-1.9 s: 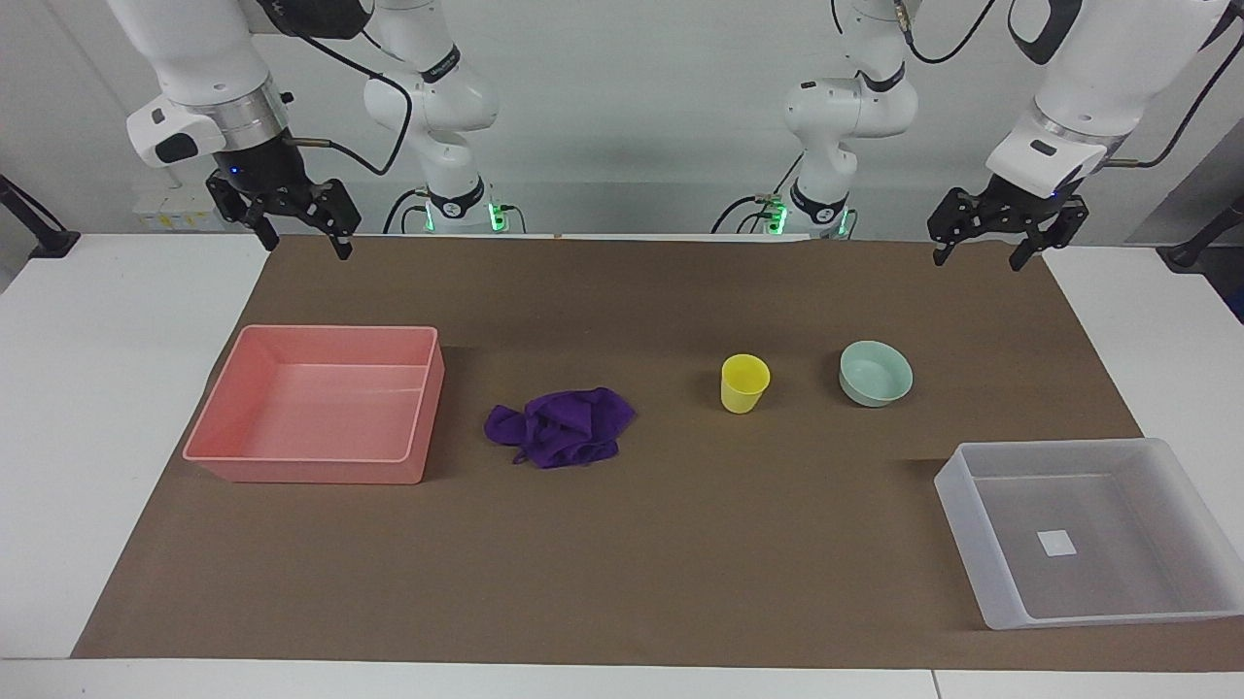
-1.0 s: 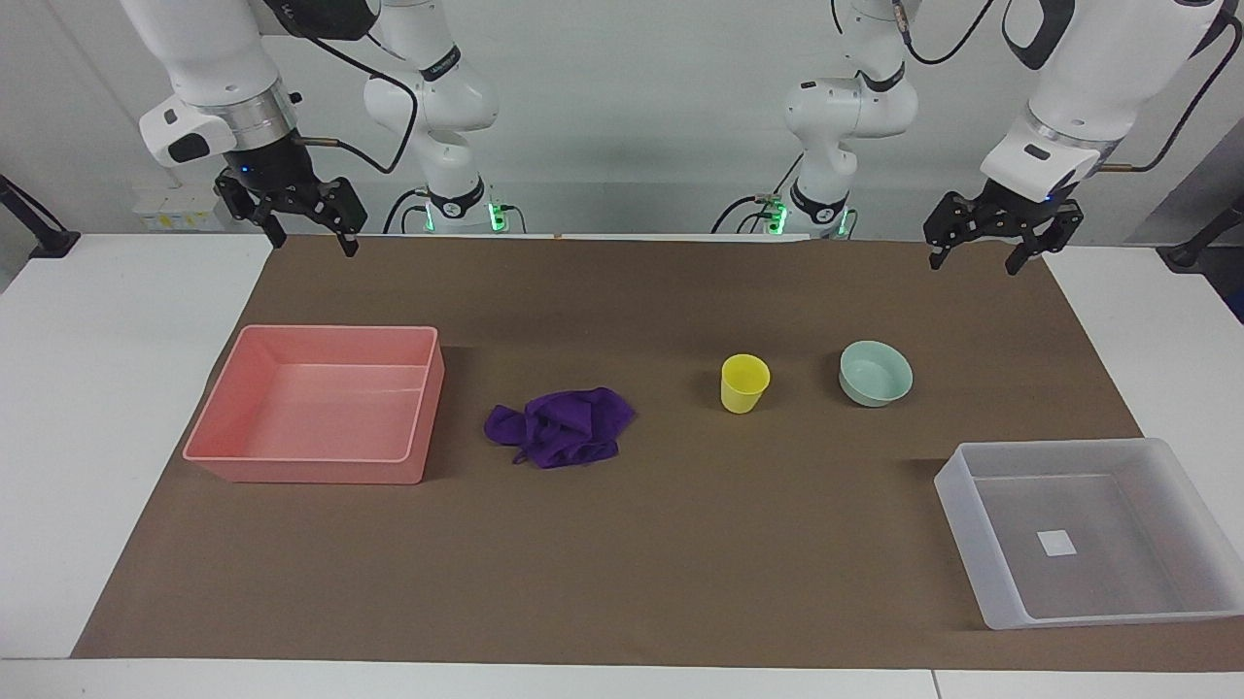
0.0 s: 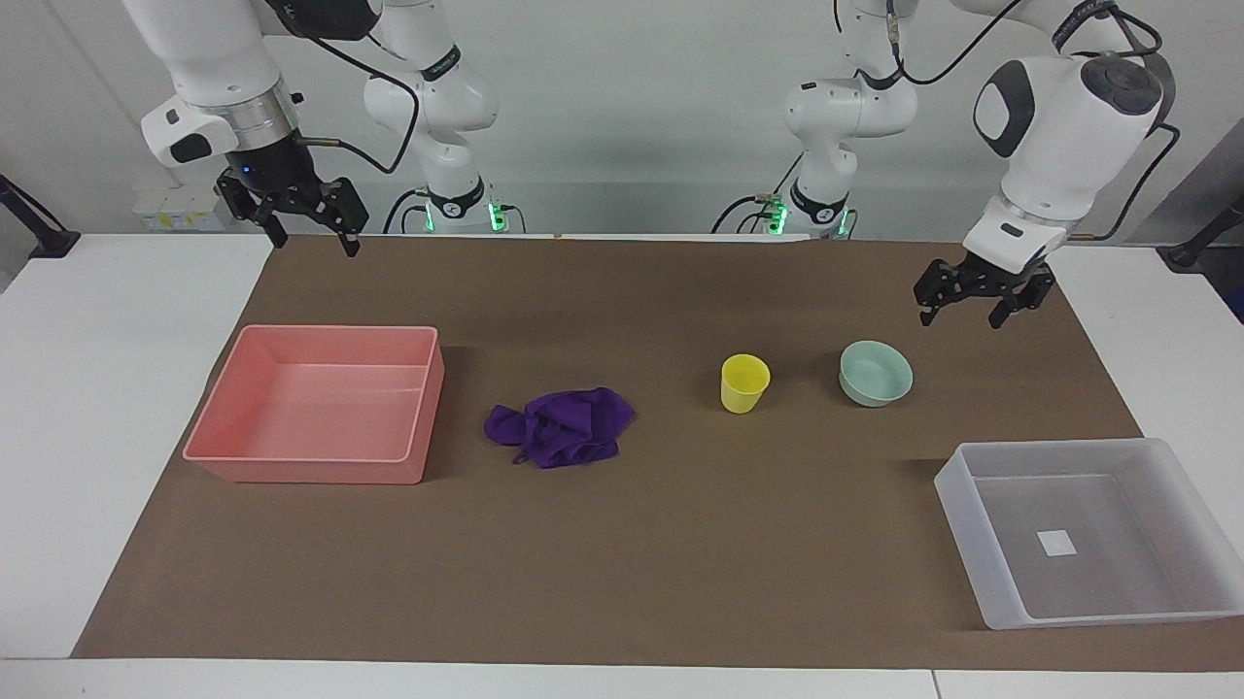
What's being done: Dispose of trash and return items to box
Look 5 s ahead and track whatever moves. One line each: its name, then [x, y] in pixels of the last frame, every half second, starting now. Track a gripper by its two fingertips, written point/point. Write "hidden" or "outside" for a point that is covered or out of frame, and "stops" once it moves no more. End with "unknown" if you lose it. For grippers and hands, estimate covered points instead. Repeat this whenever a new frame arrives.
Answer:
pale green bowl: [875, 373] [875, 373] [875, 373] [875, 373] [872, 375] [886, 382] [951, 393] [1027, 446] [1071, 498] [1067, 531] [1067, 541]
purple cloth: [562, 427] [562, 427] [562, 427] [562, 427] [562, 427] [562, 427] [562, 427] [562, 427] [562, 428] [563, 431] [541, 442]
robot's left gripper: [928, 322]/[992, 324] [904, 365]/[961, 367] [884, 385]/[937, 386] [873, 385]/[923, 386] [886, 388]/[903, 389] [911, 388]/[913, 388] [987, 389]/[989, 389] [1072, 432]/[1074, 432] [1111, 506]/[1113, 506] [1097, 527]/[1100, 527] [1094, 541]/[1100, 540]
robot's right gripper: [284, 243]/[351, 251] [286, 244]/[353, 252] [285, 253]/[352, 262] [299, 258]/[367, 265] [367, 314]/[432, 321] [442, 388]/[503, 394] [530, 410]/[587, 413] [537, 435]/[592, 436] [543, 435]/[591, 435] [558, 436]/[565, 436] [527, 424]/[532, 425]

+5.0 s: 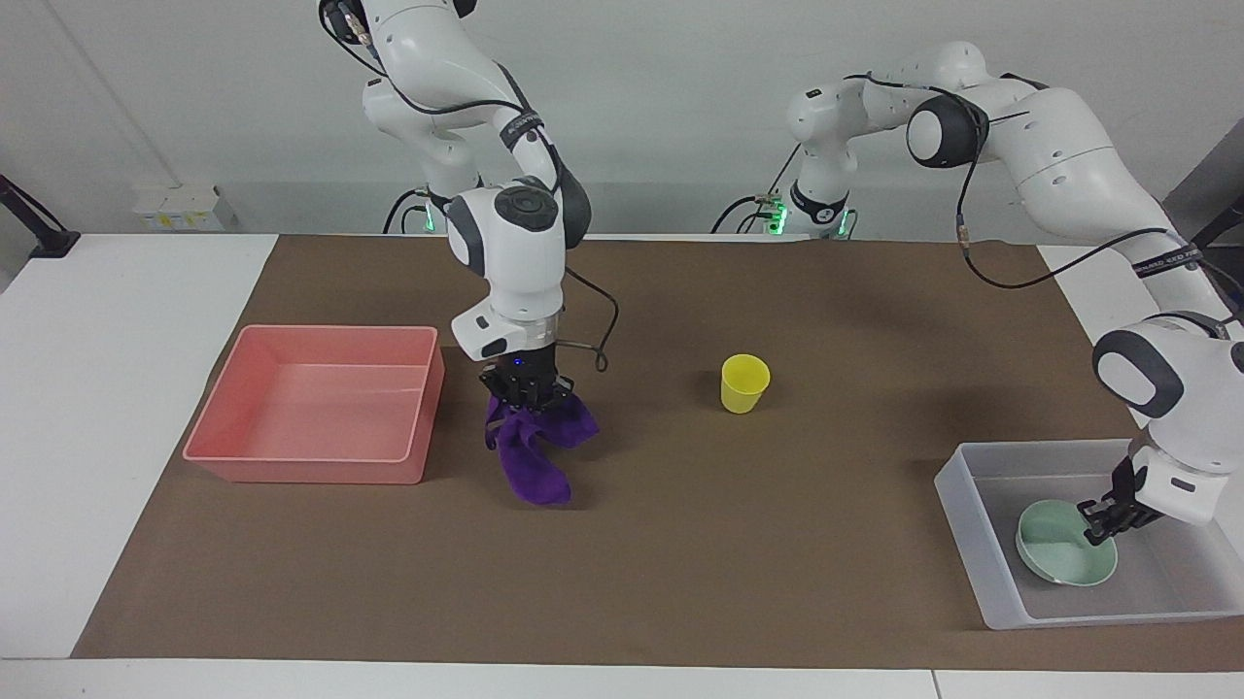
purple cloth: [538, 443] [513, 414] [467, 370] [404, 333] [335, 295] [322, 302] [317, 340] [335, 380] [342, 402] [347, 412] [352, 411]
yellow cup: [744, 382] [744, 382] [744, 382] [744, 382] [744, 382] [744, 382] [744, 382] [743, 382] [784, 390] [934, 428] [1045, 471]
robot's left gripper: [1094, 541]/[1099, 540] [1092, 533]/[1141, 525] [1044, 463]/[1109, 460] [924, 388]/[987, 389] [805, 372]/[863, 375] [755, 376]/[806, 380] [750, 385]/[791, 389] [758, 391]/[760, 392] [797, 394]/[799, 394] [960, 431]/[963, 431] [1078, 472]/[1080, 471]
robot's right gripper: [522, 422]/[527, 423] [499, 389]/[503, 391] [451, 344]/[456, 345] [388, 310]/[393, 311] [321, 273]/[326, 274] [312, 273]/[317, 273] [299, 318]/[304, 318] [320, 363]/[325, 364] [328, 388]/[332, 388] [330, 402]/[340, 403] [309, 393]/[362, 398]

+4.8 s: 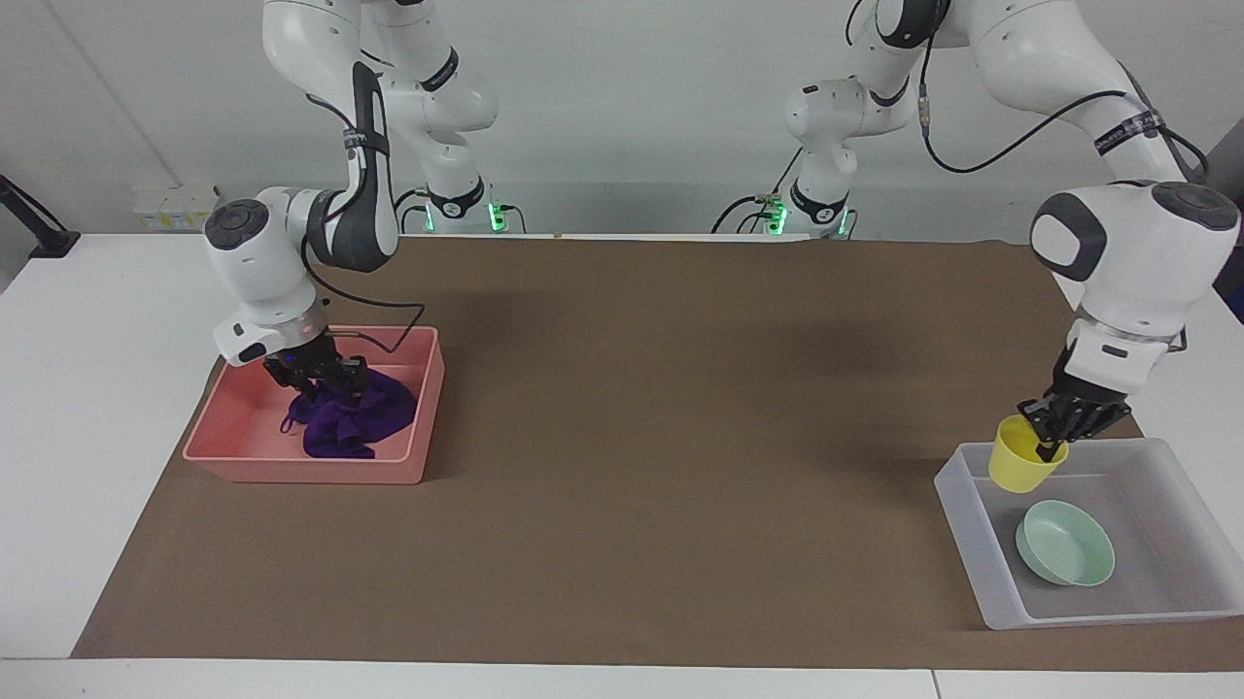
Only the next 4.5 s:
yellow cup: [1024, 454] [1086, 502] [1078, 515] [1071, 525] stops
robot's left gripper: [1046, 457]/[1048, 456] [1107, 504]/[1109, 504] [1091, 521]/[1093, 520] [1089, 526]/[1091, 525] [1082, 529]/[1092, 526] [1086, 509]/[1141, 497] [1007, 418]/[1074, 416] [925, 315]/[993, 322] [945, 273]/[1016, 279] [941, 276]/[1011, 282]
robot's right gripper: [316, 399]/[355, 402] [331, 375]/[386, 383] [307, 319]/[366, 327] [281, 267]/[344, 276] [265, 225]/[331, 234] stops

